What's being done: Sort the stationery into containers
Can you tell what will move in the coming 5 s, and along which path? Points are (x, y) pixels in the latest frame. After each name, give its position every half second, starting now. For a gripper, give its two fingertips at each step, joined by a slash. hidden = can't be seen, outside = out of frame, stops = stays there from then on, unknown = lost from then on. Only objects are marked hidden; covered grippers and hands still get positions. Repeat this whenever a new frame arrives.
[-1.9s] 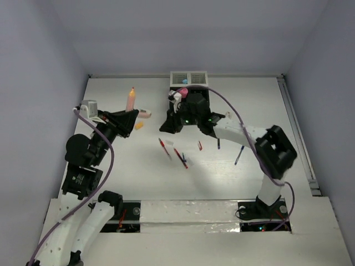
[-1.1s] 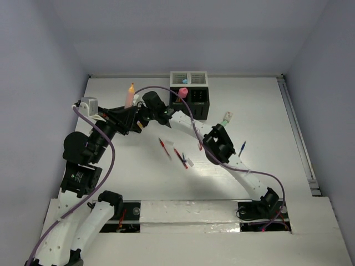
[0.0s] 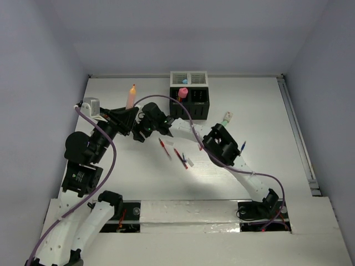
orange highlighter: (131, 100) (130, 100) (130, 100) (132, 102) (137, 113) (158, 118) (166, 117) (168, 117) stops
orange highlighter cap: (141, 134) (139, 131) hidden hidden hidden hidden (177, 99) (174, 102) (173, 102) stops
robot's left gripper: (136, 105)/(137, 105) (135, 105)/(137, 105) (135, 105)/(136, 105) (136, 106)/(137, 106) (142, 117)/(143, 118) (165, 124)/(167, 124) (168, 122)/(169, 122) (170, 121)/(171, 122) stops
robot's right gripper: (134, 138)/(140, 129) (134, 134)/(142, 124) (131, 132)/(138, 125) (134, 130)/(136, 127) (158, 113)/(162, 111) (186, 89)/(190, 90) (177, 89)/(181, 89) (171, 94)/(175, 94) (173, 92)/(176, 93) (170, 93)/(173, 93) (169, 94)/(172, 93)

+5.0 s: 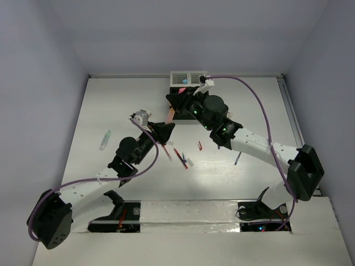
orange highlighter: (170, 117) (170, 117) (168, 117) (168, 116) (170, 117) (170, 119) (170, 122) (173, 123) (174, 126) (175, 130) (177, 133)
orange highlighter cap: (171, 104) (172, 104) (171, 104) (171, 105) (171, 106) (169, 108) (169, 112) (173, 111) (174, 113) (176, 118) (180, 121)
robot's left gripper: (171, 122)/(172, 122) (171, 122)/(172, 123) (170, 121)/(171, 122) (170, 120)/(171, 121) (172, 122)/(173, 122) (175, 121)/(176, 122) (175, 127)/(176, 127) (177, 129)/(178, 129) (177, 132)/(179, 132) (179, 137)/(180, 138) (180, 140)/(181, 140)
robot's right gripper: (169, 94)/(172, 93) (169, 93)/(173, 93) (169, 93)/(173, 92) (167, 96)/(171, 96) (171, 98)/(174, 99) (164, 100)/(166, 101) (166, 106)/(169, 105) (170, 108)/(174, 107) (170, 113)/(174, 111) (174, 119)/(177, 118) (177, 123)/(180, 122)

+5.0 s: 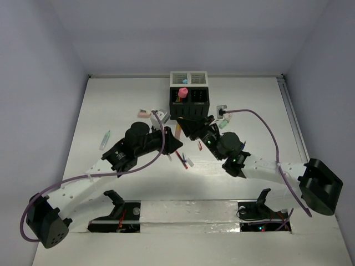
orange highlighter: (177, 133) (177, 137) (180, 125) (178, 99) (176, 78) (178, 79) (180, 81) stops
orange highlighter cap: (180, 121) (180, 126) (182, 113) (181, 87) (179, 67) hidden hidden hidden (184, 78) stops
robot's left gripper: (180, 140)/(181, 140) (179, 145)/(180, 146) (173, 117)/(180, 121) (144, 113)/(161, 119) (130, 116)/(150, 120) (131, 115)/(151, 118) (124, 117)/(146, 114) (98, 134)/(116, 128) (97, 142)/(112, 137) (106, 135)/(111, 134) (107, 140)/(117, 137)
robot's right gripper: (177, 123)/(180, 122) (178, 129)/(181, 129) (179, 116)/(183, 116) (183, 75)/(186, 75) (177, 56)/(180, 56) (178, 58)/(182, 58) (178, 61)/(188, 59) (193, 74)/(203, 72) (196, 89)/(205, 87) (196, 90)/(205, 88) (193, 93)/(203, 91)

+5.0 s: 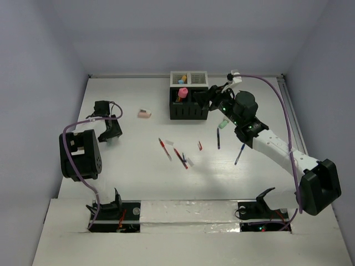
green highlighter: (110, 137) (121, 134) (150, 121) (161, 124) (169, 126) (176, 122) (185, 118) (186, 118) (185, 121) (180, 123) (174, 124)
robot's left gripper: (107, 140)/(117, 137) (112, 139)/(114, 138) (149, 118)/(151, 117) (168, 126)/(170, 127) (168, 122)/(170, 122) (169, 125)/(171, 126) (173, 126)/(187, 130) (181, 126)/(189, 131) (187, 129)/(189, 131) (187, 130)/(188, 131) (176, 130)/(177, 131)
robot's right gripper: (193, 93)/(203, 91) (192, 94)/(202, 92) (179, 105)/(190, 101) (165, 111)/(175, 105) (165, 116)/(175, 113) (166, 118)/(167, 117) (185, 104)/(186, 103) (181, 111)/(181, 110) (179, 112)/(179, 111) (179, 114)/(179, 113) (186, 108)/(190, 105)

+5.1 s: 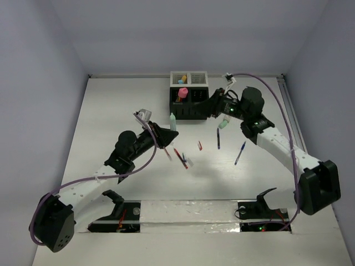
green highlighter: (173, 124) (177, 130) stops
green highlighter cap: (223, 124) (223, 124) hidden hidden (219, 117) (221, 116) (223, 116) (224, 115) (212, 114) (187, 113) (183, 116)
robot's left gripper: (176, 131)/(176, 132) (179, 137)/(180, 138) stops
robot's right gripper: (193, 105)/(196, 104) (223, 121)/(228, 122) (220, 128)/(229, 130) (216, 121)/(223, 123) (219, 114)/(224, 116) (216, 110)/(225, 107) (215, 118)/(222, 114) (218, 115)/(221, 114) (222, 103)/(226, 103) (179, 113)/(182, 112) (178, 109)/(181, 109)

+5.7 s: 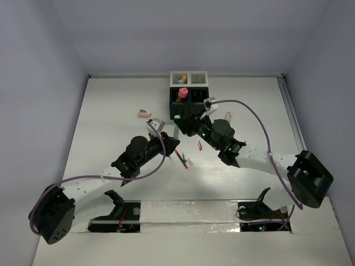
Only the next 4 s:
green highlighter: (176, 132) (176, 134) (176, 137) (176, 139) (175, 134) (179, 100) (181, 69) (179, 76) (177, 80)
green highlighter cap: (177, 119) (177, 123) (177, 126) (179, 129) (178, 123) (180, 86) (184, 56) hidden (175, 78)
robot's left gripper: (176, 139)/(177, 140) (175, 139)/(176, 140) (176, 144)/(177, 145) (177, 147)/(178, 147) (175, 147)/(176, 147) (165, 131)/(176, 136) (148, 128)/(164, 132) (146, 130)/(162, 131) (144, 129)/(161, 130)
robot's right gripper: (175, 119)/(179, 118) (173, 121)/(176, 121) (174, 128)/(177, 127) (176, 132)/(179, 131) (174, 131)/(177, 131) (180, 80)/(184, 80) (180, 51)/(185, 51) (177, 59)/(181, 59) (171, 64)/(183, 63)

